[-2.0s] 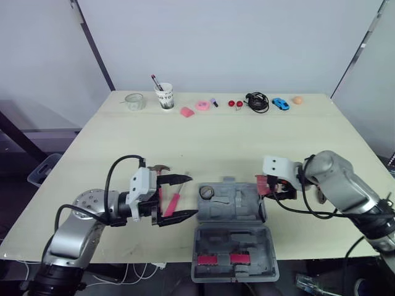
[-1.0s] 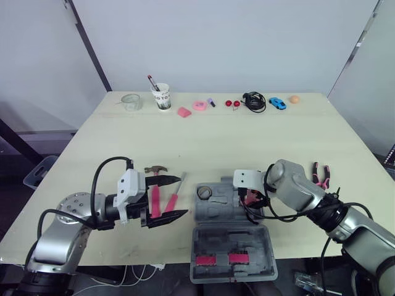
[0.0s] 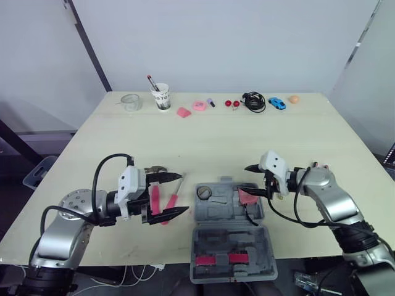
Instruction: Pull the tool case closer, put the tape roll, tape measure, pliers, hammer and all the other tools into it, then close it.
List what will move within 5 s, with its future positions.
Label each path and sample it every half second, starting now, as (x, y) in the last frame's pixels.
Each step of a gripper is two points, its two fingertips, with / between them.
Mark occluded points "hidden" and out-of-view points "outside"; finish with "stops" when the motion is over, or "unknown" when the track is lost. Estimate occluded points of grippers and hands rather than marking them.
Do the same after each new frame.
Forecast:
left gripper: (183, 176)/(189, 207) (183, 175)/(189, 206) (182, 176)/(189, 206) (182, 175)/(189, 205) (169, 173)/(182, 196) (138, 181)/(158, 195) (115, 206)/(138, 214) (131, 205)/(151, 218) (168, 185)/(180, 209) (198, 168)/(205, 202) (202, 169)/(209, 203)
right gripper: (244, 168)/(240, 188) (240, 178)/(236, 191) (242, 181)/(239, 192) (244, 186)/(240, 195) (256, 178)/(250, 186) (301, 189)/(290, 196) (342, 212)/(321, 216) (348, 211)/(323, 213) (336, 199)/(315, 200) (326, 189)/(309, 189) (323, 189)/(313, 189)

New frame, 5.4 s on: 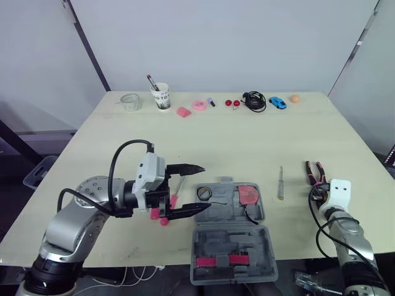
pink and black pliers: (317, 179) (284, 170) (235, 192) (222, 206) (221, 208) (221, 210) stops
left gripper: (206, 170)/(212, 204) (193, 175)/(194, 212) (169, 183)/(165, 219) (160, 182)/(157, 216) (160, 182)/(157, 215) (161, 182)/(158, 215) (162, 183)/(160, 216) (164, 184)/(162, 216) (163, 186)/(162, 219) (162, 187)/(163, 218) (159, 185)/(166, 212)
right gripper: (321, 189)/(317, 189) (295, 175)/(291, 181) (250, 190)/(248, 200) (236, 203)/(235, 211) (234, 206)/(233, 212) (233, 206)/(232, 213) (230, 203)/(230, 209) (223, 196)/(222, 200) (223, 200)/(223, 203) (228, 197)/(228, 200) (240, 186)/(239, 188)

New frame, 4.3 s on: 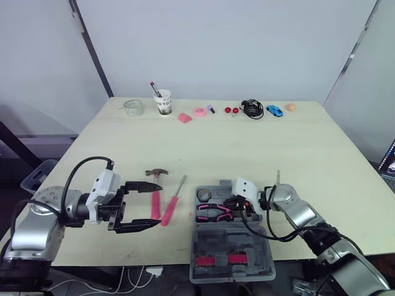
left gripper: (163, 188)/(162, 220) (160, 186)/(165, 214) (157, 184)/(167, 208) (136, 192)/(153, 209) (111, 209)/(134, 220) (107, 211)/(131, 220) (126, 205)/(148, 217) (145, 198)/(166, 214) (171, 211)/(178, 221) (183, 222)/(185, 226) (188, 224)/(189, 226)
right gripper: (223, 202)/(223, 205) (235, 190)/(234, 193) (246, 179)/(245, 181) (297, 187)/(283, 194) (343, 208)/(319, 216) (349, 211)/(323, 217) (325, 204)/(304, 216) (300, 196)/(284, 215) (281, 208)/(276, 218) (272, 221)/(271, 224) (263, 223)/(263, 225)

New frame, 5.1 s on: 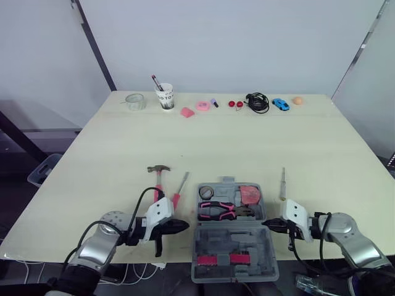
pink tape measure: (248, 195) (248, 195) (248, 195) (251, 194) (250, 185) (250, 178) (249, 175) (247, 175) stops
pink and black pliers: (223, 212) (223, 212) (223, 212) (226, 210) (226, 200) (226, 191) (225, 188) stops
grey tool case: (233, 231) (233, 231) (233, 231) (234, 229) (234, 218) (233, 209) (231, 205) stops
black tape roll: (205, 193) (205, 193) (205, 193) (208, 191) (208, 182) (209, 174) (208, 171) (207, 172) stops
left gripper: (189, 224)/(189, 226) (194, 226)/(195, 228) (201, 223)/(201, 224) (202, 221)/(202, 223) (204, 211)/(204, 212) (204, 201)/(204, 203) (203, 198)/(203, 199) (201, 198)/(201, 200) stops
right gripper: (262, 223)/(262, 224) (262, 223)/(262, 224) (261, 223)/(261, 224) (262, 223)/(262, 224) (261, 211)/(261, 212) (259, 203)/(259, 204) (257, 200)/(257, 202) (256, 199)/(256, 201) stops

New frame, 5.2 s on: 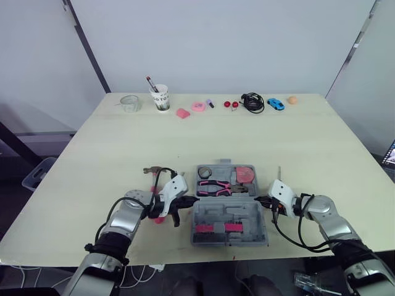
left gripper: (200, 199)/(200, 200) (200, 199)/(200, 200) (201, 198)/(201, 200) (170, 204)/(178, 208) (138, 211)/(154, 217) (107, 217)/(131, 225) (111, 204)/(136, 214) (116, 191)/(141, 202) (151, 176)/(168, 197) (182, 165)/(191, 196) (197, 171)/(200, 205)
right gripper: (254, 198)/(254, 200) (255, 198)/(255, 200) (256, 198)/(256, 199) (285, 202)/(278, 206) (315, 207)/(300, 213) (345, 211)/(322, 220) (342, 203)/(319, 212) (338, 194)/(317, 205) (313, 184)/(292, 190) (291, 176)/(273, 180) (285, 181)/(281, 183)

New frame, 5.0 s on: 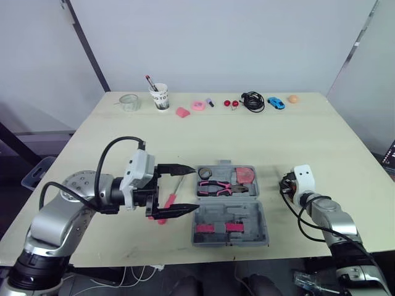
clear tester screwdriver: (282, 181) (281, 187) (281, 201) (281, 210) (276, 212) (276, 212) (278, 212) (283, 214) (288, 216) (295, 212) (286, 209)
left gripper: (197, 171)/(200, 205) (197, 171)/(200, 207) (199, 174)/(199, 211) (199, 177)/(197, 215) (199, 182)/(195, 220) (198, 181)/(194, 218) (197, 181)/(194, 218) (197, 180)/(195, 218) (197, 180)/(197, 217) (200, 180)/(200, 218) (204, 180)/(203, 219)
right gripper: (285, 181)/(281, 183) (284, 188)/(280, 190) (284, 202)/(280, 204) (292, 203)/(282, 206) (298, 191)/(279, 201) (272, 193)/(276, 220) (272, 205)/(291, 228) (279, 208)/(291, 222) (286, 212)/(291, 217) (295, 211)/(295, 214) (286, 206)/(283, 208)

